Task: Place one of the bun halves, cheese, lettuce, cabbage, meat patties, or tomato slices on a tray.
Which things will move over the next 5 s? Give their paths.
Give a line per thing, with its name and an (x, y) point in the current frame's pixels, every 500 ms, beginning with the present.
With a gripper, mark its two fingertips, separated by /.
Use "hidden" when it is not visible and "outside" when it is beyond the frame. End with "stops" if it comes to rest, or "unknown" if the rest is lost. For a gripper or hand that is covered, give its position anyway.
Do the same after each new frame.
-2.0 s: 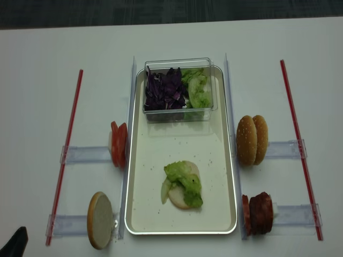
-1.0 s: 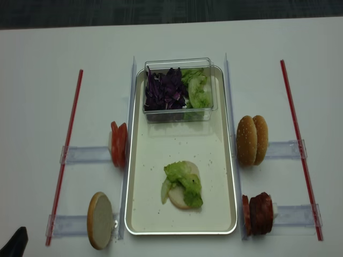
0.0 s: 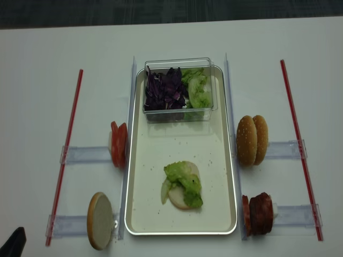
black robot gripper: (20, 228)/(23, 228) (24, 229)/(28, 230) (29, 212)/(33, 213) (34, 195)/(38, 195) (39, 178)/(43, 178) (37, 162)/(49, 162) (35, 144)/(55, 145) (32, 124)/(63, 125) (38, 123)/(65, 123) (42, 123)/(65, 123) (63, 125)/(85, 125)

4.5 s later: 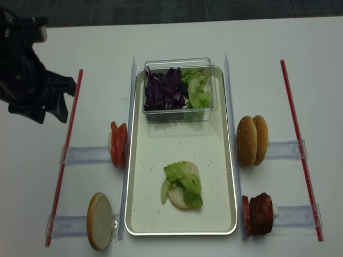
black robot gripper: (42, 123)/(65, 123) (64, 125)/(86, 125) (85, 126)/(107, 127) (100, 130)/(122, 131) (107, 136)/(128, 138) (113, 143)/(134, 145) (116, 144)/(131, 146) (119, 146)/(127, 147) (119, 146)/(126, 147) (118, 143)/(126, 144) (117, 143)/(125, 144)

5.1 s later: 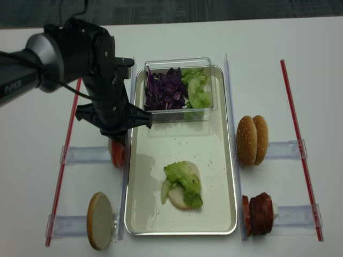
red tomato slice: (121, 144) (119, 142) (118, 140) (117, 138) (115, 134) (116, 152) (123, 166) (144, 171) (165, 169) (168, 157) (180, 167)
black robot gripper: (117, 143)/(125, 145) (116, 140)/(124, 141) (115, 137)/(122, 138) (114, 133)/(121, 135) (113, 128)/(120, 130) (113, 149)/(120, 149) (119, 166)/(126, 166) (141, 172)/(147, 170) (163, 171)/(168, 167) (165, 160)/(169, 155) (176, 169)/(181, 164)

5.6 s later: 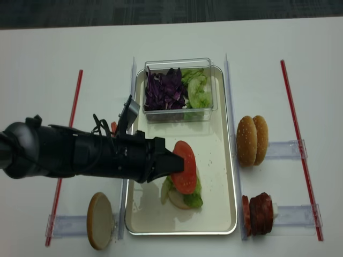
red tomato slice: (183, 167) (184, 174) (183, 175) (183, 176) (182, 177) (182, 178) stops
black robot gripper: (180, 169)/(184, 164) (181, 175)/(184, 170) (178, 179)/(187, 168) (176, 182)/(189, 167) (175, 184)/(189, 167) (174, 186)/(189, 169) (173, 187)/(188, 171) (172, 186)/(187, 171) (170, 184)/(186, 171) (167, 179)/(184, 168) (164, 173)/(182, 165)

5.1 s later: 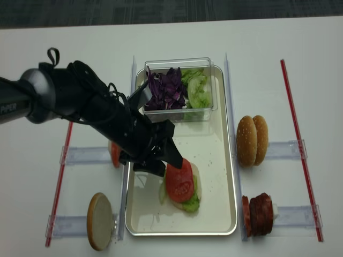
black robot gripper: (163, 172)/(181, 164) (151, 150)/(171, 147) (138, 121)/(159, 122) (127, 107)/(148, 111) (110, 101)/(130, 105) (86, 94)/(108, 98) (64, 107)/(87, 111) (44, 127)/(68, 130) (29, 136)/(54, 138) (19, 169)/(44, 169) (16, 208)/(39, 202)

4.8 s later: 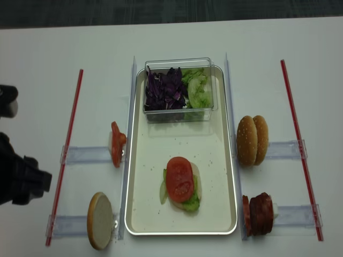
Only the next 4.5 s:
black robot gripper: (15, 203)/(39, 196) (16, 217)/(40, 210) (18, 231)/(42, 224) (15, 232)/(40, 229) (16, 222)/(34, 224) (23, 223)/(27, 223) (18, 225)/(21, 226) (18, 225)/(21, 226) (16, 227)/(19, 228) (16, 227)/(19, 228)

